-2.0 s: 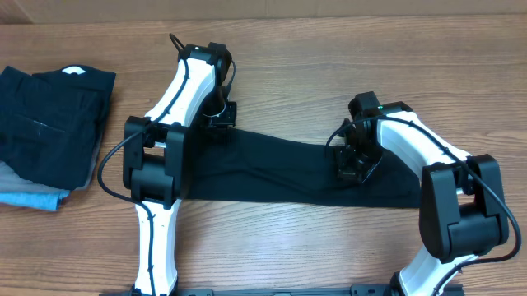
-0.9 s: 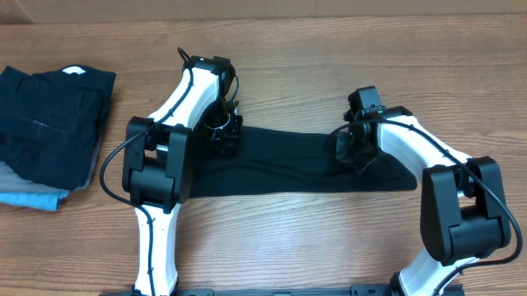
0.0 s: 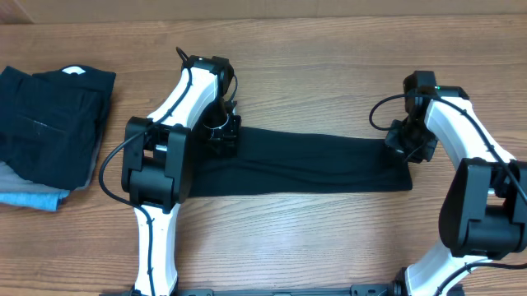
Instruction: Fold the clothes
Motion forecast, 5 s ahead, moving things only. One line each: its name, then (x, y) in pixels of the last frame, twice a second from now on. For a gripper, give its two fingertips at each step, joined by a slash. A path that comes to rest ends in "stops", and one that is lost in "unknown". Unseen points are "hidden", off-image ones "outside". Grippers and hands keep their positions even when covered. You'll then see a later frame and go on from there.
black garment: (275, 161) (275, 161) (275, 161) (274, 160) (273, 160) (273, 160) (273, 160) (267, 160) (280, 153) (286, 152) (289, 152)
robot's left gripper: (219, 152)/(232, 152) (216, 131)/(231, 132) (216, 130)/(232, 130) (187, 121)/(218, 119) (153, 124)/(192, 115) (116, 134)/(152, 116) (161, 116)/(197, 107) (164, 115)/(199, 107) (172, 109)/(206, 100) (173, 102)/(207, 92) (172, 106)/(206, 96)
robot's right gripper: (398, 155)/(409, 159) (379, 166)/(380, 166) (398, 187)/(398, 187) (392, 162)/(407, 170) (397, 131)/(434, 149) (390, 128)/(426, 142) (390, 154)/(422, 165) (381, 165)/(383, 166) (423, 134)/(424, 134) (395, 106)/(395, 106) (326, 120)/(326, 120)

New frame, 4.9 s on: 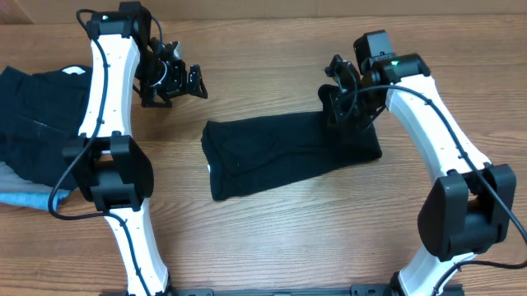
robot's left gripper: (172, 106)/(206, 96) (172, 105)/(206, 95) (172, 105)/(206, 95) (214, 104)/(214, 104) (287, 130)/(287, 130) (283, 140)/(283, 140) (303, 137)/(305, 137) (296, 151)/(303, 152) (281, 158)/(294, 159) (282, 157)/(301, 159) (282, 157)/(302, 159)
robot's right gripper: (329, 116)/(329, 116) (301, 139)/(301, 139) (272, 151)/(301, 140) (316, 132)/(321, 131) (319, 143)/(319, 143) (318, 146)/(318, 146) (323, 125)/(324, 125) (336, 125)/(336, 125) (363, 106)/(373, 108) (361, 135)/(379, 137) (347, 146)/(352, 147)

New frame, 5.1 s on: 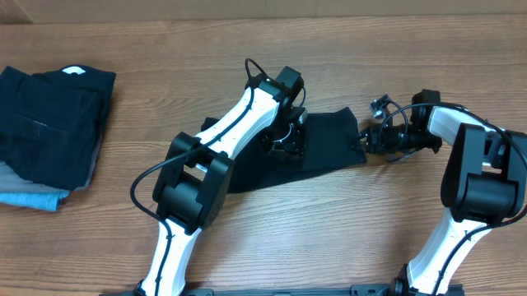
black garment: (281, 150) (317, 136) (336, 128) (318, 132) (303, 135) (301, 134) (294, 133) (289, 132) (285, 134) (282, 136) (281, 136)
robot's left gripper: (283, 156)/(302, 158) (247, 117)/(265, 115) (241, 115)/(262, 114) (240, 111)/(250, 111) (309, 131)/(309, 131) (310, 129)/(310, 129) (316, 127)/(316, 127) (243, 87)/(245, 87) (215, 90)/(223, 88) (216, 101)/(219, 100) (266, 121)/(266, 121)
robot's right gripper: (348, 146)/(349, 146) (385, 132)/(385, 132) (400, 109)/(401, 110) (339, 118)/(340, 118) (341, 108)/(342, 108) (342, 110)/(343, 110) (322, 113)/(323, 113) (291, 112)/(292, 112) (270, 130)/(275, 128) (268, 126)/(289, 120) (298, 115)/(298, 115)

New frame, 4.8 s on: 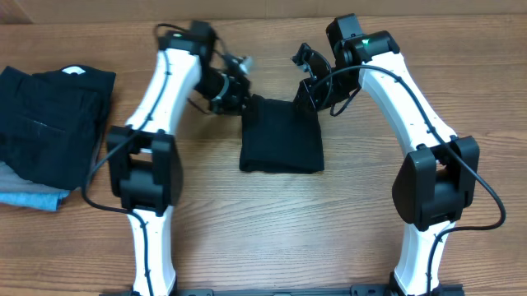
robot's left gripper: (257, 113)/(257, 113) (260, 133)/(260, 133) (256, 142)/(256, 142) (249, 108)/(254, 109) (246, 117)/(252, 118) (249, 92)/(250, 92) (244, 126)/(248, 126) (226, 104)/(261, 105) (228, 116)/(261, 117) (230, 124)/(263, 125) (256, 133)/(269, 133)
robot's right gripper: (296, 108)/(296, 108) (299, 113)/(299, 113) (302, 121)/(302, 121) (315, 120)/(315, 120) (315, 168)/(316, 168) (315, 145)/(315, 145) (310, 121)/(310, 121) (312, 86)/(313, 85) (315, 140)/(315, 140) (309, 145)/(309, 145) (310, 146)/(310, 146)

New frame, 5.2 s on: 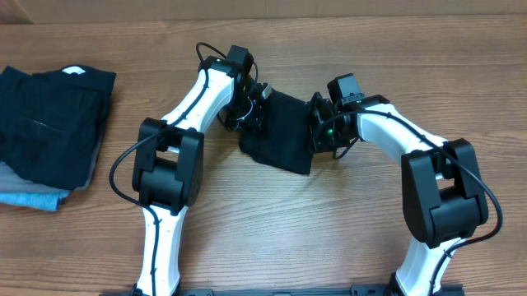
black garment: (278, 132) (219, 80) hidden hidden hidden (32, 108) (36, 105) (36, 102) (40, 101) (42, 104) (43, 105)
robot's left gripper: (263, 133)/(265, 133) (204, 78)/(206, 78) outside outside outside (5, 85)/(9, 87) (19, 108)/(62, 121) (3, 44)/(3, 44) (76, 116)/(76, 116) outside/(2, 63) (121, 46)/(158, 34)
robot's right gripper: (310, 146)/(310, 146) (362, 116)/(362, 116) (363, 111)/(363, 111) (362, 103)/(363, 103) (363, 99)/(363, 99) (363, 86)/(363, 86) (363, 77)/(363, 77) (362, 91)/(363, 92) (359, 116)/(361, 117) (359, 117)/(362, 117) (382, 118)/(419, 129)

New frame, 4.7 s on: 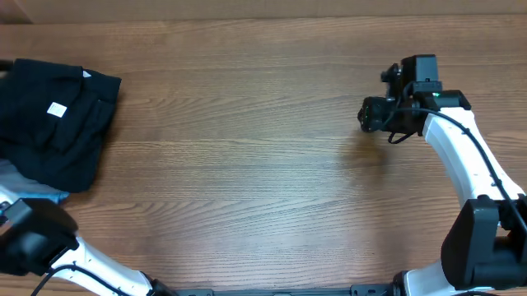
robot's left gripper: (15, 72)/(17, 68) (168, 44)/(208, 41) (181, 45)/(222, 45) (181, 45)/(222, 45) (181, 45)/(222, 45) (181, 45)/(222, 45) (181, 45)/(222, 45) (181, 45)/(222, 45) (181, 45)/(222, 45) (181, 45)/(222, 45) (161, 31)/(209, 35)
robot's right gripper: (361, 116)/(387, 121) (382, 118)/(419, 129) (382, 118)/(419, 129) (382, 118)/(419, 129) (378, 99)/(427, 100) (422, 230)/(479, 216) (393, 190)/(443, 177) (373, 166)/(418, 152) (362, 170)/(402, 163) stops

